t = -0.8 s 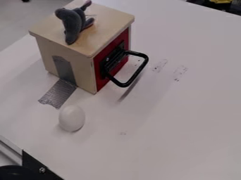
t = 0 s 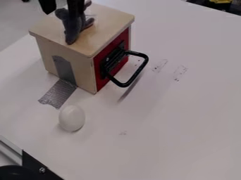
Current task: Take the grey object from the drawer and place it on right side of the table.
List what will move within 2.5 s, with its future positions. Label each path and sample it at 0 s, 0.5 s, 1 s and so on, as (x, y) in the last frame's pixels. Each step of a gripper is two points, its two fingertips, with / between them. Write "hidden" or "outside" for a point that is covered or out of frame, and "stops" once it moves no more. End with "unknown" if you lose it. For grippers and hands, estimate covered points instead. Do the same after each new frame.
grey plush toy: (74, 23) (87, 15) (100, 8) (162, 8) (169, 30) (176, 53)
black robot gripper: (48, 14)/(75, 21) (67, 14)/(87, 19) (86, 15)/(98, 18) (151, 12)/(165, 15) (160, 26)/(179, 31) (168, 41)/(193, 48)

